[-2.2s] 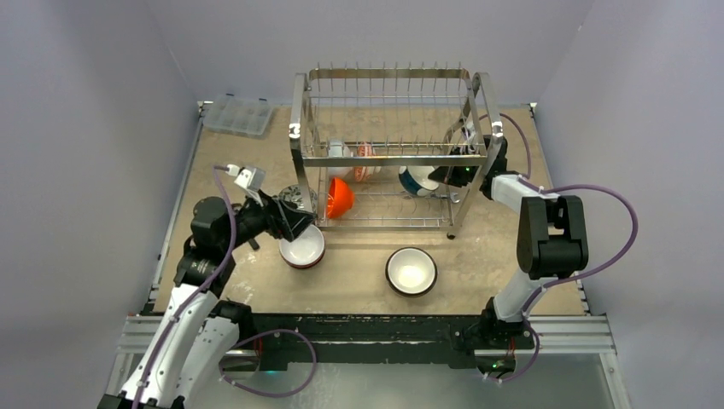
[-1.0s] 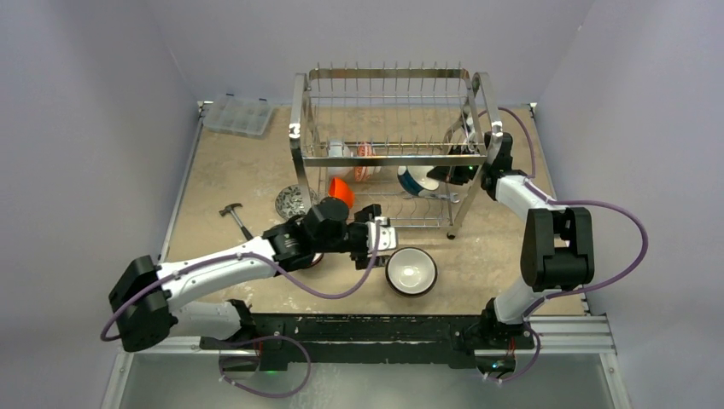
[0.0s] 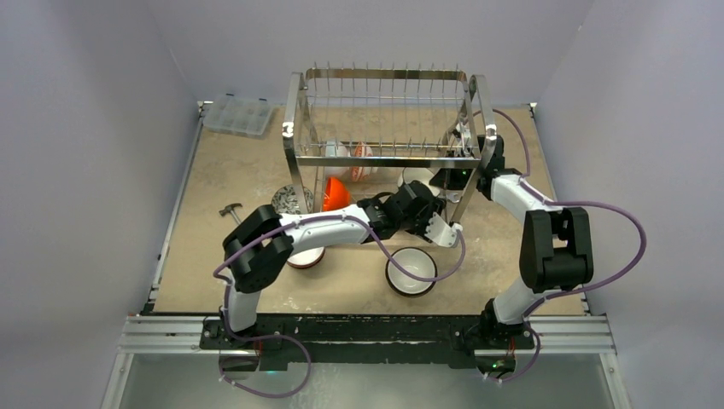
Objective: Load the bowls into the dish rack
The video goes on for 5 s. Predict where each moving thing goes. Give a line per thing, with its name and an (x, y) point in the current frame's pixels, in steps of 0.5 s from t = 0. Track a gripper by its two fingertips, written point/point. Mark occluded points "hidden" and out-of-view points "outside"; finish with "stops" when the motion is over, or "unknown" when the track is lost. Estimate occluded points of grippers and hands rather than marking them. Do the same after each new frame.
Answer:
teal bowl with white inside: (416, 184) (416, 184) (418, 184) (420, 183) (418, 180) (417, 171) (418, 161) (415, 157) stops
robot's left gripper: (427, 196)/(421, 215) (418, 202)/(417, 204) (414, 205)/(414, 207) (419, 197)/(420, 198) (424, 187)/(425, 188) (427, 167)/(428, 168) (426, 151)/(427, 151) (420, 149)/(421, 148) (415, 145)/(416, 145) stops
robot's right gripper: (430, 182)/(431, 182) (431, 180)/(432, 180) (422, 167)/(442, 167) (425, 154)/(448, 156) (427, 157)/(452, 160) (429, 158)/(454, 161) (429, 159)/(454, 163) (429, 159)/(454, 163) (429, 159)/(454, 163) (425, 161)/(448, 164) (414, 168)/(435, 170)

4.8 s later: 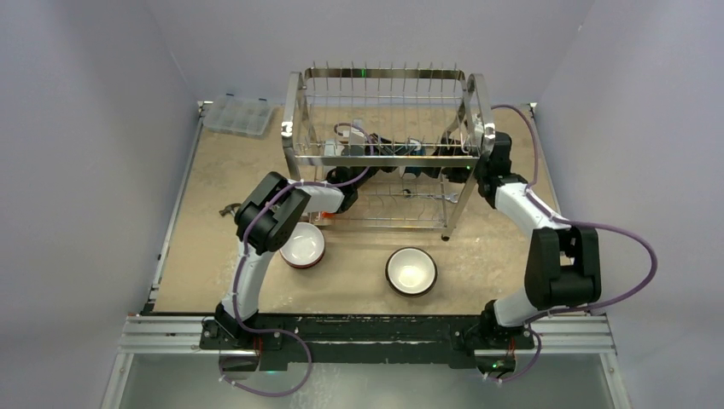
steel two-tier dish rack: (384, 153) (376, 151) (368, 149) (362, 148) (356, 147) (350, 146) stops
orange bowl: (333, 199) (327, 197) (321, 194) (316, 193) (312, 191) (308, 190) stops
pale white bowl: (334, 158) (328, 157) (323, 155) (319, 155) (315, 154) (312, 152) stops
robot's left gripper: (414, 146)/(414, 145) (412, 146)/(413, 145) (411, 145)/(412, 144) (410, 146)/(411, 145) (405, 152)/(412, 148) (397, 151)/(408, 148) (398, 150)/(409, 148) (411, 150)/(412, 149) (415, 151)/(416, 150) (417, 157)/(418, 157) (410, 158)/(410, 157)
robot's right gripper: (419, 166)/(441, 170) (408, 166)/(429, 167) (403, 165)/(418, 164) (403, 165)/(421, 164) (406, 165)/(424, 163) (402, 166)/(422, 162) (401, 166)/(421, 163) (401, 166)/(422, 163) (409, 166)/(431, 163) (412, 168)/(435, 168) (420, 174)/(437, 176)

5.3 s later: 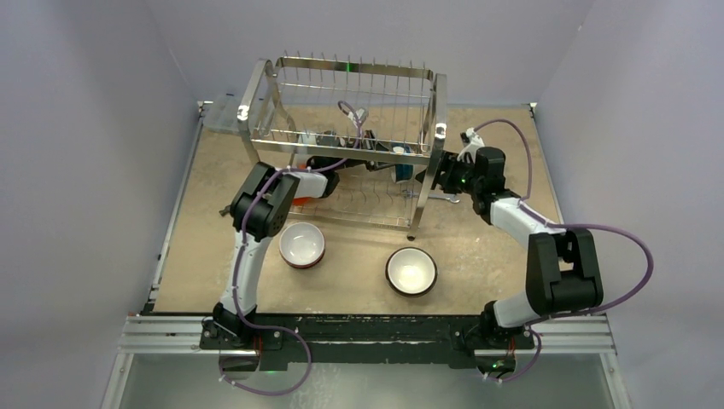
robot's left gripper: (405, 160)/(405, 159) (411, 159)/(411, 158) (409, 157)/(409, 157) (408, 158)/(408, 157) (409, 158)/(410, 158) (412, 150)/(412, 149) (411, 155)/(411, 154) (412, 154)/(412, 153) (408, 154)/(411, 150) (382, 161)/(396, 160) (358, 177)/(376, 179)
robot's right gripper: (417, 176)/(435, 178) (418, 187)/(431, 190) (422, 191)/(423, 191) (433, 184)/(433, 184) (417, 172)/(437, 170) (397, 173)/(422, 165) (398, 164)/(425, 156) (401, 167)/(416, 162) (402, 169)/(422, 164) (399, 162)/(421, 160) (391, 157)/(412, 156)

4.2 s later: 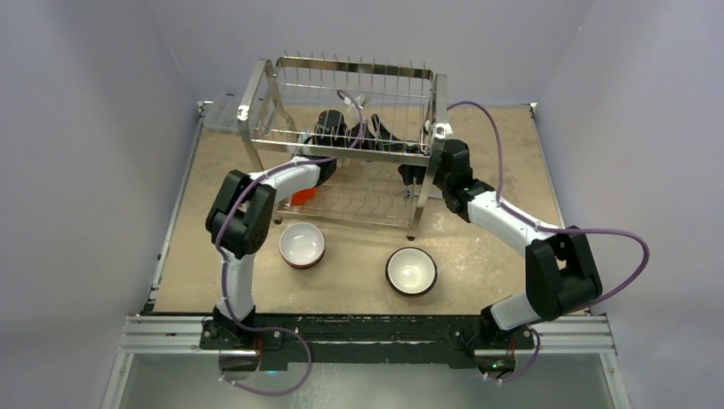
steel two-tier dish rack: (345, 146) (339, 144) (333, 141) (329, 140) (328, 140) (321, 138) (315, 138) (311, 138) stops
teal bowl with white inside: (409, 156) hidden hidden hidden hidden hidden hidden hidden hidden hidden (366, 162)
orange bowl: (303, 186) (300, 184) (296, 181) (293, 180) (291, 179) (286, 177) (282, 176) (278, 175) stops
pale white bowl: (308, 150) (304, 149) (300, 147) (297, 146) (297, 145) (293, 143) (289, 142) stops
white bowl with orange pattern: hidden hidden hidden hidden (328, 150) (323, 149) (319, 147) (316, 146) stops
speckled patterned bowl: hidden hidden hidden (255, 191) (253, 191) (248, 188) (244, 187) stops
robot's left gripper: (399, 152)/(408, 148) (369, 171)/(386, 171) (359, 175)/(376, 178) (366, 194)/(375, 196) (363, 198)/(372, 199) (352, 194)/(366, 196) (344, 193)/(354, 194) (339, 193)/(351, 194) (337, 199)/(349, 201) (344, 205)/(352, 206) (351, 199)/(364, 200)
robot's right gripper: (402, 167)/(424, 163) (397, 158)/(418, 157) (388, 158)/(410, 156) (385, 160)/(406, 158) (381, 163)/(402, 160) (375, 160)/(396, 157) (368, 157)/(390, 154) (369, 159)/(390, 157) (369, 165)/(391, 162) (388, 171)/(389, 170) (388, 170)/(388, 170)

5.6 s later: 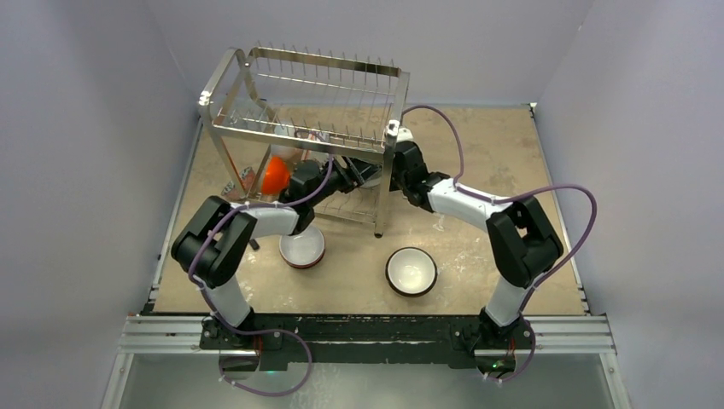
steel two-tier dish rack: (308, 138) (308, 138) (308, 138) (308, 138) (310, 141) (338, 144) stops
teal bowl with white inside: (365, 172) (366, 174) (366, 174) (364, 161) (364, 161) (384, 163) (387, 163) (387, 162) (386, 166) (378, 179) (382, 186)
orange bowl: (275, 175) (275, 175) (275, 175) (275, 176) (278, 179) hidden (301, 184) stops
pale white bowl: (285, 141) (285, 141) (285, 141) (285, 142) (283, 145) (303, 149) stops
white bowl with orange pattern: (313, 146) (313, 146) (313, 146) (313, 146) (312, 149) (331, 154) stops
robot's left gripper: (370, 173)/(381, 167) (369, 161)/(373, 155) (370, 158)/(370, 158) (361, 170)/(362, 170) (344, 170)/(359, 168) (354, 178)/(369, 188) (383, 174)/(389, 198) (395, 170)/(396, 179) (389, 189)/(389, 191) (386, 194)/(387, 195) (389, 187)/(389, 187)
robot's right gripper: (385, 177)/(386, 177) (384, 179)/(384, 179) (383, 182)/(385, 181) (377, 191)/(395, 190) (376, 195)/(378, 196) (399, 196)/(403, 197) (395, 194)/(415, 195) (403, 193)/(426, 195) (405, 191)/(428, 192) (405, 185)/(429, 187) (406, 183)/(430, 185)

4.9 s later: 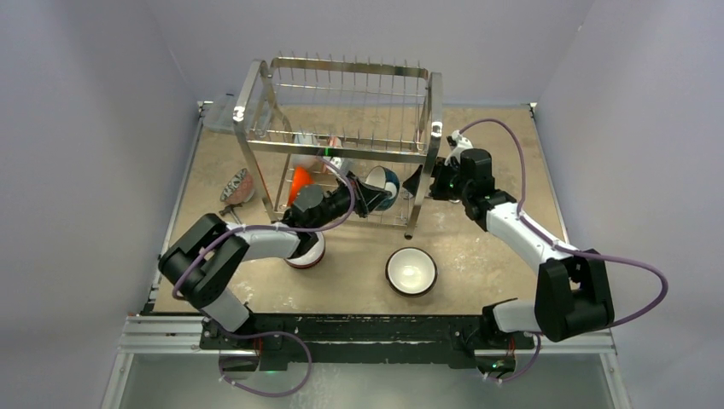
teal bowl with white inside: (381, 188) (389, 177) (396, 167) (399, 162) (398, 162) (396, 163) (395, 161) (394, 158) (390, 159) stops
white bowl with orange pattern: (334, 155) (334, 155) (334, 155) (333, 155) (333, 154) (332, 154) (329, 153) (327, 153) (323, 152) stops
robot's left gripper: (389, 190)/(390, 191) (394, 170)/(394, 170) (401, 150)/(402, 150) (404, 151)/(404, 151) (400, 149)/(400, 148) (396, 151)/(396, 150) (389, 148)/(389, 148) (391, 146)/(391, 145) (384, 149)/(384, 149) (386, 144)/(386, 144) (386, 143)/(386, 142)
robot's right gripper: (405, 184)/(430, 186) (409, 179)/(434, 181) (415, 175)/(440, 179) stops

